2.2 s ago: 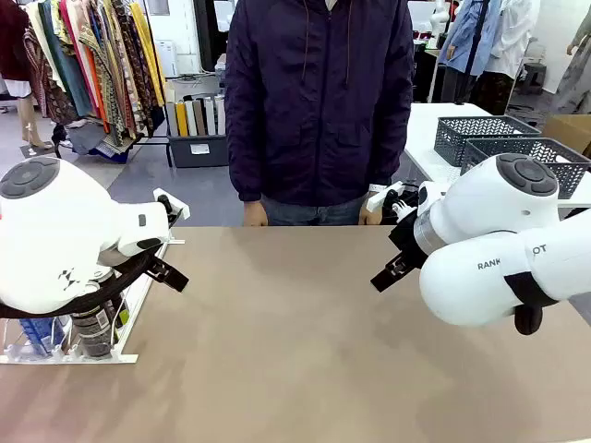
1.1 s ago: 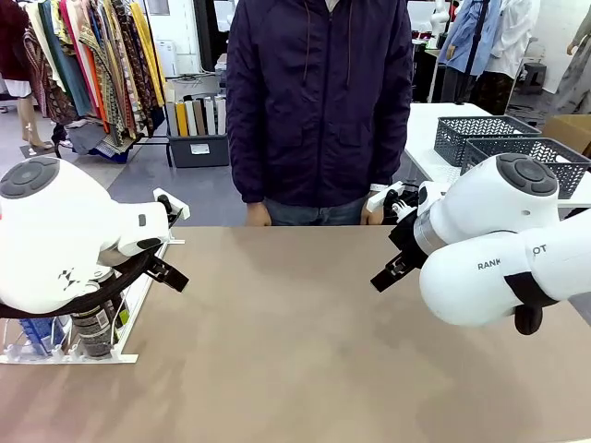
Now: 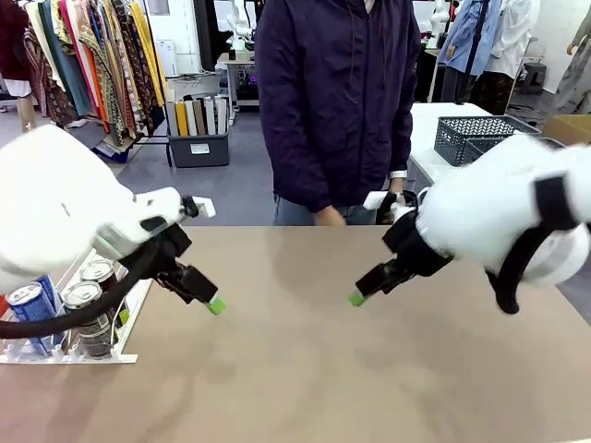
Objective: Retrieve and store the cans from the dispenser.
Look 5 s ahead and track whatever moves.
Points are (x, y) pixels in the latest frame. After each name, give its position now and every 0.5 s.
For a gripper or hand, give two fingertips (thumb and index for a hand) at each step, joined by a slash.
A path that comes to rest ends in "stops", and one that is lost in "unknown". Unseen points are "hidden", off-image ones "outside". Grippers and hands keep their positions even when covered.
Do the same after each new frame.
dark grey plastic basket: (525, 169) (524, 169) (524, 169) (524, 169) (540, 200) (487, 258) (450, 280) (453, 284) stops
hand on the left: (344, 226)/(338, 239) (400, 206)/(396, 217) (456, 185)/(453, 195) (513, 165)/(511, 173) (497, 185)/(495, 195) (414, 197)/(412, 218) (386, 210)/(377, 236) (381, 213)/(374, 238) (344, 215)/(337, 233) (271, 226)/(265, 236) (243, 230)/(238, 242)
hand on the right: (390, 205)/(394, 216) (416, 182)/(419, 192) (443, 159)/(444, 167) (470, 136)/(469, 143) (493, 159)/(490, 167) (476, 198)/(491, 201) (455, 220)/(472, 224) (458, 216)/(467, 225) (421, 211)/(424, 223) (356, 222)/(367, 231) (354, 227)/(360, 239)
robot's left gripper: (220, 307)/(194, 297) (86, 197)/(89, 224) outside outside outside outside (72, 235)/(28, 238) (75, 268)/(27, 260) (90, 282)/(42, 274) (100, 294)/(51, 291) (108, 305)/(61, 302)
robot's right gripper: (384, 290)/(355, 296) (477, 186)/(487, 156) outside outside stops

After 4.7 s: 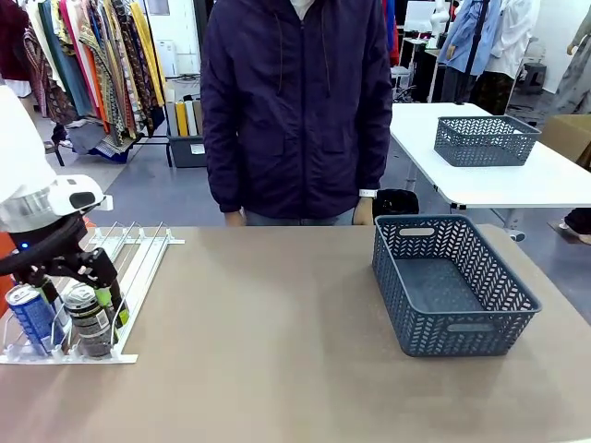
black drink can: (90, 319) (90, 319) (90, 320) (70, 287) (51, 254) (35, 234) (53, 237) (145, 245) (289, 279) (298, 294) (298, 304)
black drink can: (105, 294) (105, 294) (105, 294) (100, 304) (94, 314) (90, 319) stops
hand on the left: (245, 230)/(239, 242) (242, 231)/(236, 243) (243, 232)/(237, 244) (257, 231)/(252, 243) (271, 230)/(266, 243) (282, 229)/(277, 243) (280, 229)/(274, 242) (271, 231)/(266, 244) (267, 232)/(261, 245) outside outside
hand on the right: (355, 225)/(361, 237) (353, 228)/(359, 240) (356, 228)/(362, 240) (365, 228)/(372, 240) (375, 227)/(381, 239) (390, 229)/(396, 241) (393, 231)/(399, 243) (377, 230)/(382, 242) stops
robot's left gripper: (103, 301)/(55, 298) (108, 305)/(62, 302) (104, 305)/(72, 303) (103, 304)/(71, 301) (80, 260)/(46, 253) (39, 216)/(2, 206) (44, 219)/(7, 209) (175, 229)/(147, 213) (308, 280)/(288, 259) (315, 294)/(295, 276) (312, 296)/(290, 278)

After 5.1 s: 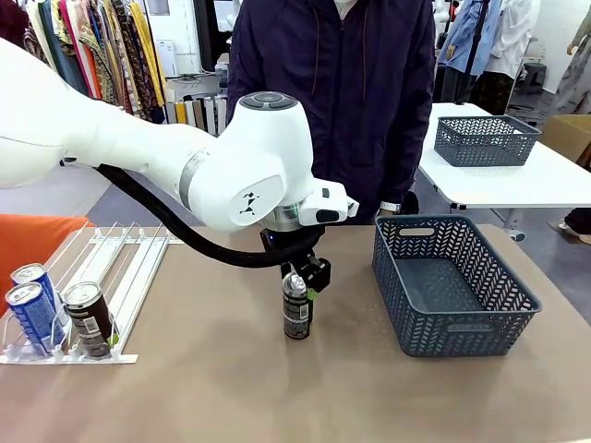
black drink can: (297, 305) (298, 305) (298, 305) (325, 293) (391, 263) (444, 242) (442, 252) stops
hand on the left: outside (271, 229)/(265, 242) (314, 228)/(302, 240) (344, 254)/(320, 272) (408, 233)/(397, 250) (459, 221)/(458, 237) (438, 225)/(433, 243) (331, 192)/(327, 203) (252, 225)/(247, 237) (230, 233)/(225, 245) (234, 234)/(228, 246)
hand on the right: (377, 229)/(382, 241) (376, 229)/(381, 241) (374, 227)/(380, 239) (373, 224)/(380, 236) outside outside outside (359, 224)/(365, 236) (346, 225)/(352, 237) stops
robot's left gripper: (312, 295)/(289, 275) (312, 237)/(274, 213) (178, 158)/(149, 156) outside outside outside outside (76, 270)/(34, 279) (93, 276)/(42, 284) (97, 289)/(48, 288) (113, 305)/(69, 303)

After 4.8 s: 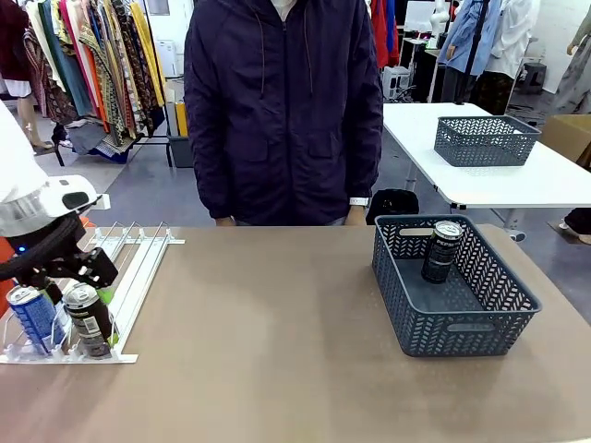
black drink can: (90, 319) (90, 319) (89, 320) (88, 317) (65, 283) (59, 272) (117, 277) (205, 275) (293, 273) (293, 281) (291, 288)
hand on the left: (235, 234)/(229, 246) (233, 234)/(227, 246) (253, 234)/(248, 246) (274, 233)/(268, 245) (285, 232)/(279, 244) (280, 232)/(274, 244) outside outside outside outside outside
hand on the right: (345, 227)/(352, 239) (347, 227)/(354, 239) (361, 225)/(368, 239) (377, 226)/(384, 239) (394, 232)/(401, 243) (389, 233)/(395, 245) (382, 233)/(388, 245) stops
robot's left gripper: (108, 301)/(61, 300) (116, 308)/(72, 306) (107, 311)/(74, 309) (103, 311)/(73, 309) (83, 271)/(48, 264) (77, 269)/(41, 262) (83, 271)/(48, 264) (208, 234)/(176, 227) (308, 273)/(283, 261) (309, 284)/(284, 274) (309, 279)/(278, 267)

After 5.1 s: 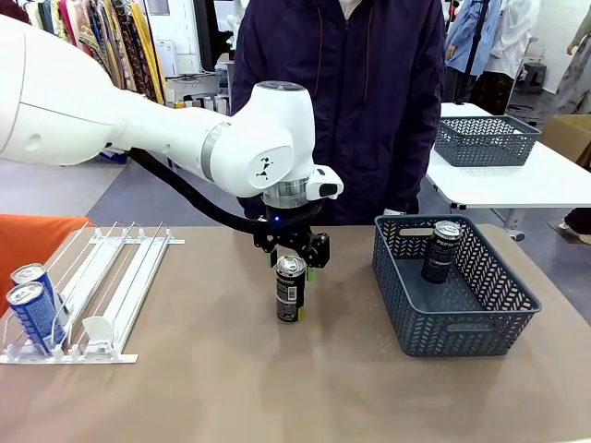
black drink can: (290, 289) (290, 289) (322, 263) (375, 220) (409, 247) (407, 252) stops
hand on the left: outside (317, 203)/(310, 208) (339, 197)/(336, 207) (377, 186)/(379, 205) (426, 230)/(420, 248) (363, 197)/(360, 209) (303, 216)/(299, 228) (244, 235)/(238, 247) outside (320, 206)/(323, 217) (358, 215)/(356, 240)
hand on the right: (380, 234)/(387, 246) (382, 234)/(389, 246) (385, 231)/(391, 243) (387, 226)/(394, 238) outside (377, 224)/(383, 237) (368, 226)/(374, 239) (359, 228)/(366, 241) (367, 229)/(374, 240) (401, 214)/(410, 221) (440, 217)/(452, 220)
robot's left gripper: (310, 277)/(276, 264) (298, 232)/(258, 223) (174, 166)/(143, 182) (48, 170)/(56, 202) (41, 175)/(53, 207) (39, 172)/(50, 204) (38, 194)/(26, 219) (21, 275)/outside (20, 284)/outside (32, 287)/outside (53, 293)/outside

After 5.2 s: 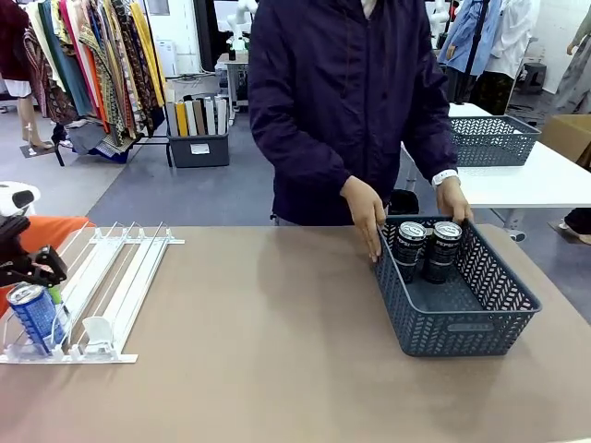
black drink can: (442, 252) (446, 208) (495, 171) (502, 164) (513, 161) stops
black drink can: (407, 252) (418, 209) (488, 178) (505, 172) (519, 169) stops
blue drink can: (36, 318) (36, 318) (36, 318) (31, 312) (16, 289) (0, 244) (0, 220) (79, 214) (227, 235) (276, 288) (285, 299)
blue drink can: (42, 297) (42, 297) (42, 297) (38, 302) (32, 312) (27, 322) stops
dark grey plastic basket: (454, 285) (457, 233) (512, 183) (518, 172) (527, 169) stops
hand on the left: (383, 221)/(379, 256) (392, 181)/(400, 209) (487, 180)/(484, 189) (489, 177)/(485, 187) (445, 193)/(439, 203) (336, 223)/(330, 233) (263, 226)/(257, 238) (249, 229)/(242, 241) (242, 232)/(236, 244) outside (442, 145)/(439, 162)
hand on the right: (457, 222)/(470, 225) (441, 181)/(459, 186) (456, 150)/(468, 148) (450, 153)/(460, 149) (436, 174)/(440, 172) (395, 207)/(394, 216) (362, 221)/(367, 232) (356, 224)/(362, 235) (362, 223)/(368, 231) (385, 198)/(389, 199) (423, 142)/(426, 135)
robot's left gripper: (57, 302)/outside (59, 302)/(1, 317) (50, 307)/(13, 316) (51, 306)/(16, 315) (21, 276)/outside outside outside (56, 186)/(18, 186) (268, 238)/(243, 228) (292, 305)/(272, 289) (297, 302)/(276, 288)

